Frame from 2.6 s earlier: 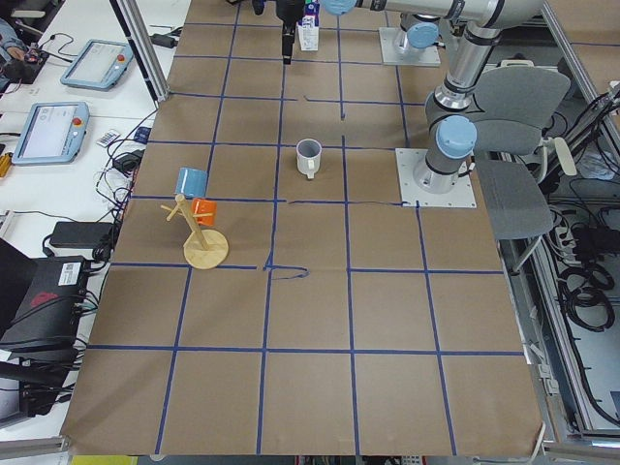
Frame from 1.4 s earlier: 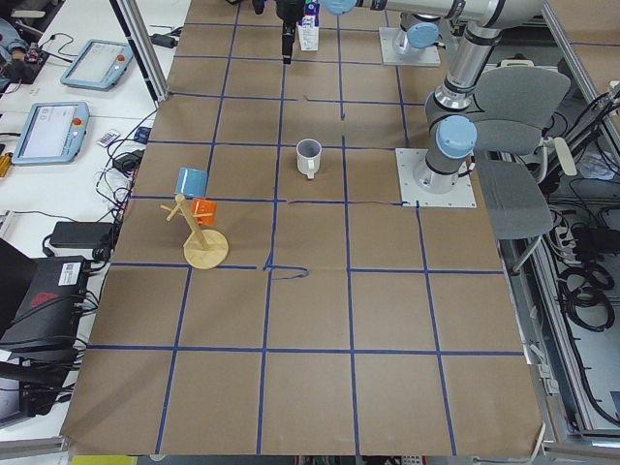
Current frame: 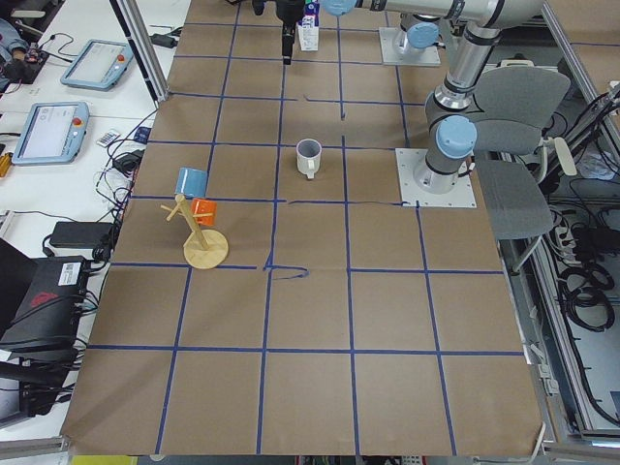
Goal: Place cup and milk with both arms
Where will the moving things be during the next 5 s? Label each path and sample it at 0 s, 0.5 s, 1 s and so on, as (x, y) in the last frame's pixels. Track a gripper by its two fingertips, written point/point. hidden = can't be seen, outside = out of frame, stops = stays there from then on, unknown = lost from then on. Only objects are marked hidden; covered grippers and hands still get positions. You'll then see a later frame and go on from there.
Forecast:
white mug: (309, 158) (309, 158) (309, 158) (309, 158) (309, 158) (309, 158) (309, 158) (305, 153) (299, 146) (295, 135) (306, 106)
left gripper: (287, 64)/(287, 60) (287, 64)/(287, 60) (288, 65)/(288, 61) (291, 76)/(291, 72) (300, 103)/(299, 98) (308, 130)/(307, 124) (312, 142)/(311, 137) (308, 139)/(307, 134) (300, 131)/(300, 127) (295, 120)/(295, 116) (307, 92)/(307, 88)

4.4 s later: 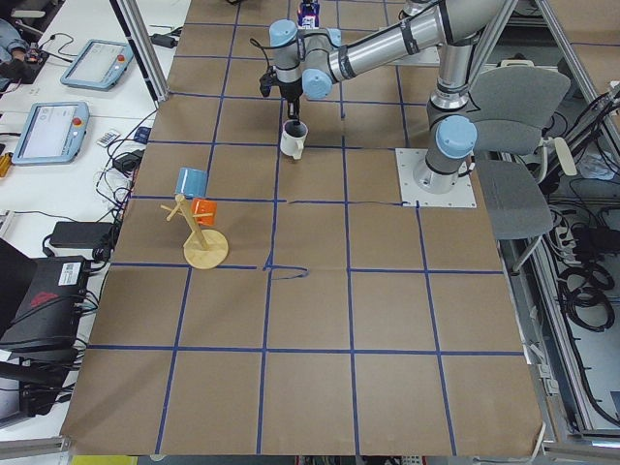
white mug: (294, 139) (305, 110) (313, 89) stops
blue and white milk carton: (308, 20) (305, 18) (301, 16) (298, 16) (297, 23) (299, 36) (302, 53) (305, 61) (308, 63) stops
left gripper: (294, 124)/(294, 120) (305, 96)/(305, 92) (314, 76)/(314, 72) (317, 75)/(317, 71) (312, 69)/(312, 64) (303, 64)/(303, 59) (296, 65)/(296, 61) stops
right gripper: (309, 3)/(309, 0) outside outside outside outside (300, 16)/(300, 13) (303, 32)/(303, 28) (306, 40)/(306, 37) stops

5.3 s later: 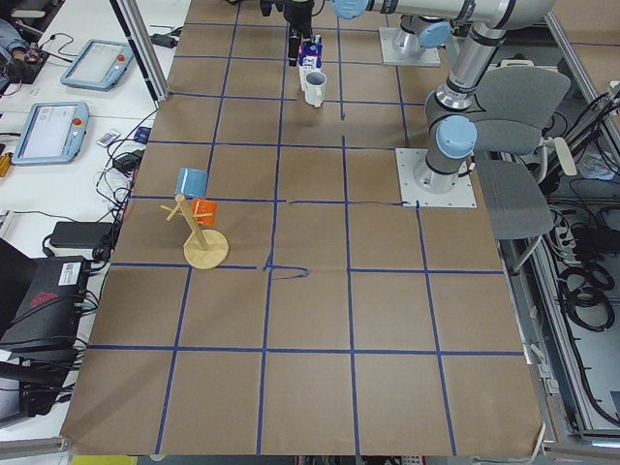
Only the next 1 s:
right gripper: (308, 38)/(308, 32) (306, 29)/(306, 24) (305, 21)/(305, 16)

